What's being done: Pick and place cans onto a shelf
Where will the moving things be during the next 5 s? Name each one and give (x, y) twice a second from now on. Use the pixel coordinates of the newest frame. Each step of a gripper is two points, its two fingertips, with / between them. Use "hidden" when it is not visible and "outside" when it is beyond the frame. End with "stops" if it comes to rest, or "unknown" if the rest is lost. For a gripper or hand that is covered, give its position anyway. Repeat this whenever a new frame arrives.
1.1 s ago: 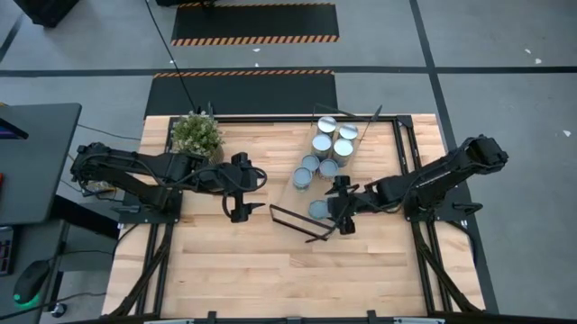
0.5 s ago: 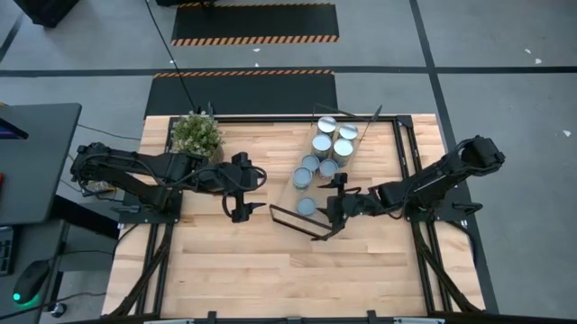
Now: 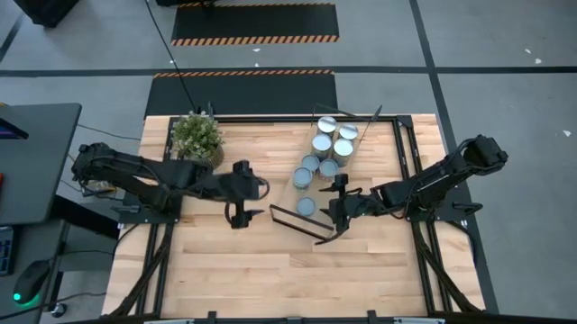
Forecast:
short silver can: (306, 208) (306, 208) (306, 208) (306, 208) (306, 208) (297, 203) stops
robot's left gripper: (264, 184)/(265, 210) (268, 221)/(265, 247) (277, 244)/(276, 262) (276, 244)/(275, 260) (277, 242)/(276, 259) (276, 242)/(275, 258) (272, 245)/(271, 261) (260, 227)/(259, 240) (254, 207)/(254, 212) (236, 187)/(236, 187) (226, 182)/(226, 182)
robot's right gripper: (320, 209)/(319, 190) (326, 206)/(328, 188) (327, 218)/(325, 204) (320, 212)/(319, 210) (316, 212)/(316, 212) (306, 210)/(306, 210) (313, 206)/(313, 206) (327, 197)/(327, 197) (342, 190)/(342, 189) (356, 168)/(356, 167) (365, 163)/(365, 163)

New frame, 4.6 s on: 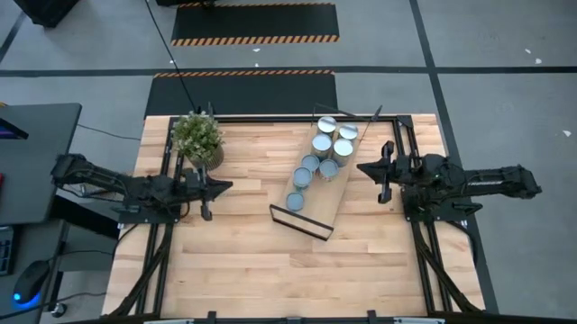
robot's left gripper: (234, 185)/(234, 185) (226, 182)/(226, 182) (221, 182)/(221, 182) (221, 174)/(221, 174) (222, 170)/(222, 170) stops

